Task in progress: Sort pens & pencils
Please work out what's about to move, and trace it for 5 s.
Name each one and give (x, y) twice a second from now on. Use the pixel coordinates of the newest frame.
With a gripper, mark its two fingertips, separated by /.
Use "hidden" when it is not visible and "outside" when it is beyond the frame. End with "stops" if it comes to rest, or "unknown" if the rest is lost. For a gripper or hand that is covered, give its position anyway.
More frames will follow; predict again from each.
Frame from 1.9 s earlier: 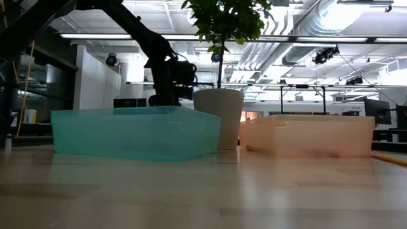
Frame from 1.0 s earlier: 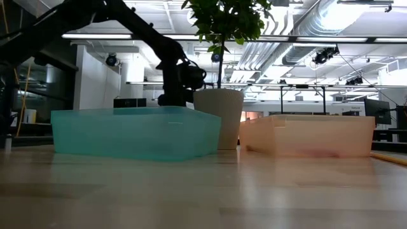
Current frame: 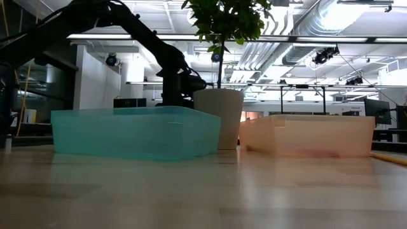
robot's left gripper: (170, 138)/(169, 138) (169, 138)/(167, 138) (170, 138)/(169, 138) (168, 138)/(167, 138) (170, 138)/(169, 138) (169, 141)/(167, 141) (169, 141)/(168, 141) (167, 140)/(167, 140) (164, 125)/(164, 125) (157, 114)/(157, 114) (139, 104)/(139, 104)

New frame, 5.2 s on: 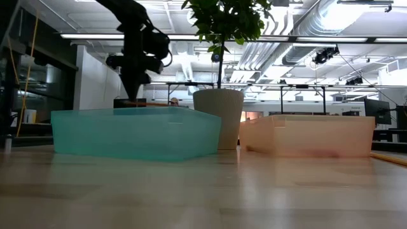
orange pencil: (155, 105) (145, 99) (160, 84) hidden hidden hidden hidden hidden hidden hidden hidden
robot's left gripper: (132, 99)/(132, 99) (117, 93)/(117, 93) (129, 84)/(129, 84) (142, 84)/(139, 82) (149, 71)/(139, 68) outside outside outside outside outside outside
robot's right gripper: outside outside outside outside outside (339, 11)/(337, 18) (358, 57)/(352, 65) (405, 90)/(381, 94) (352, 103)/(334, 104) outside/(389, 145) outside/(385, 154)

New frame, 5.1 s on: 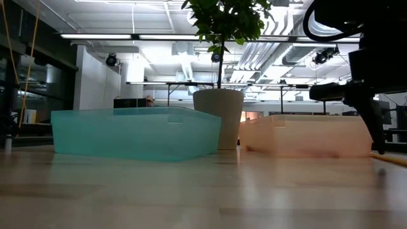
yellow pencil: (392, 159) (392, 159) (392, 159) (394, 160) (396, 161) (404, 163) (383, 160) stops
robot's right gripper: outside/(384, 154) outside/(390, 155) outside/(393, 157) outside/(402, 168) outside/(393, 167) (402, 167)/(391, 166) (335, 130)/(334, 130) (353, 143)/(344, 143) (366, 155)/(355, 154) stops

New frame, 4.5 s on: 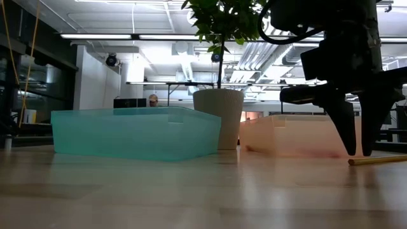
yellow pencil: (383, 160) (383, 160) (383, 160) (382, 160) (381, 160) (376, 159) (372, 159) (345, 139) (273, 69) (207, 1) hidden
robot's right gripper: (364, 155)/(353, 154) (364, 155)/(353, 154) (361, 155)/(342, 153) (358, 161)/(342, 159) (354, 161)/(339, 159) (363, 166)/(347, 164) (352, 165)/(351, 165) (324, 143)/(323, 143) (237, 46)/(237, 46) outside outside

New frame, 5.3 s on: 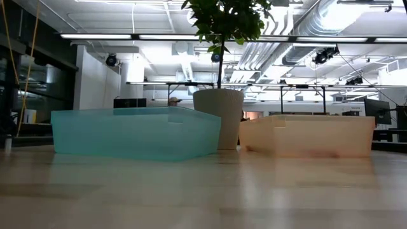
yellow pencil: hidden hidden hidden hidden hidden hidden hidden (140, 3) (141, 47) (140, 84) hidden
robot's left gripper: outside outside outside outside outside outside outside outside (159, 35)/(159, 34) (145, 81)/(144, 81) (154, 85)/(153, 84)

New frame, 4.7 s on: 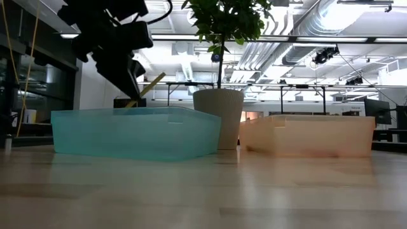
robot's left gripper: (144, 96)/(143, 96) (150, 88)/(146, 87) outside outside outside outside outside (103, 44)/(93, 42) (100, 49)/(88, 46) stops

